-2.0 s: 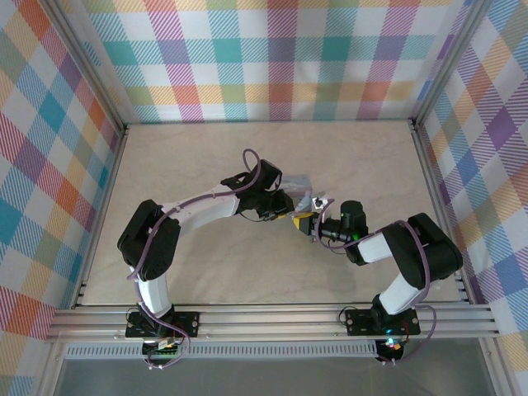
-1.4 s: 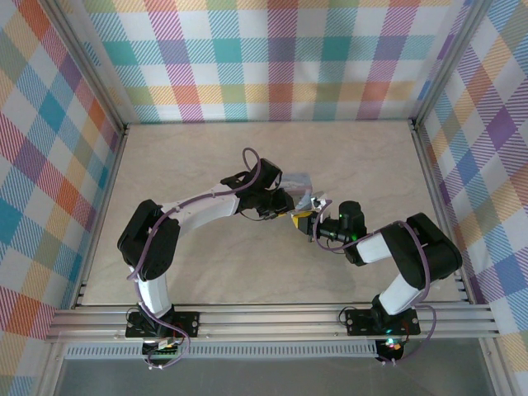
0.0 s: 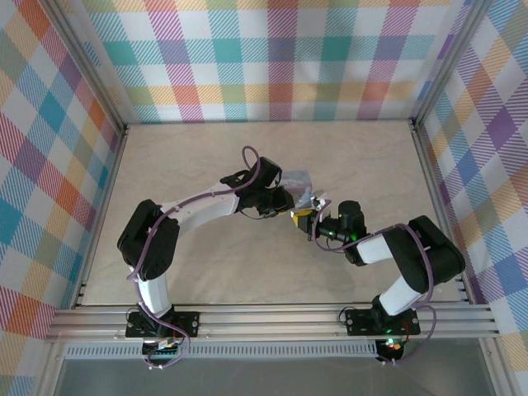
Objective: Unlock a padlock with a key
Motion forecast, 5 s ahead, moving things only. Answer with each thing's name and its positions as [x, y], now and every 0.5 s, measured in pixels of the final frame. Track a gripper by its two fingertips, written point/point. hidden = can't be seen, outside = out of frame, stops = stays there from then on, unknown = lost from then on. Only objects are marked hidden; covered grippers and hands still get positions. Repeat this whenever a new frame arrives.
robot's right gripper: [296, 212]/[296, 212] [297, 211]/[297, 211] [296, 211]/[296, 211] [294, 211]/[294, 211] [296, 210]/[296, 210] [297, 210]/[297, 210] [298, 212]/[298, 212] [301, 214]/[301, 214] [299, 218]/[299, 218] [297, 221]/[297, 221] [296, 222]/[297, 222]

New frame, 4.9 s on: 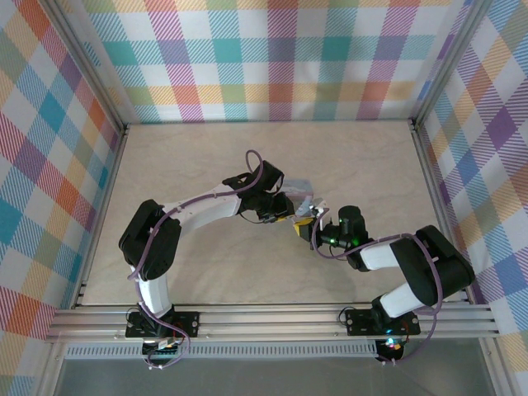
robot's left gripper: [289, 215]/[293, 213] [289, 215]/[293, 213] [287, 214]/[292, 212] [288, 213]/[292, 212] [287, 212]/[292, 211] [287, 209]/[291, 208] [286, 210]/[290, 209] [287, 210]/[291, 209] [287, 211]/[292, 209] [283, 208]/[287, 206] [280, 208]/[285, 207]
robot's right gripper: [297, 222]/[297, 222] [296, 221]/[296, 221] [294, 218]/[294, 218] [295, 217]/[295, 217] [293, 216]/[293, 216] [293, 212]/[293, 212] [296, 211]/[296, 211] [294, 213]/[294, 213] [297, 215]/[297, 215] [299, 219]/[299, 219] [294, 215]/[294, 215]

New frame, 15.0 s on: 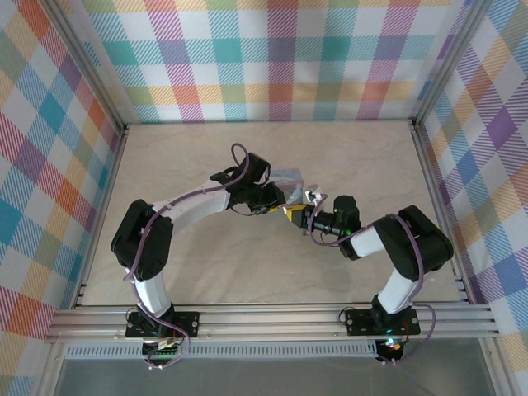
robot's right gripper: [289, 206]/[289, 206] [287, 205]/[287, 205] [286, 205]/[286, 205] [288, 203]/[288, 202] [287, 202]/[287, 202] [288, 198]/[288, 198] [289, 192]/[289, 192] [297, 200]/[301, 197] [296, 219]/[301, 215] [289, 215]/[293, 212] [289, 213]/[290, 212]

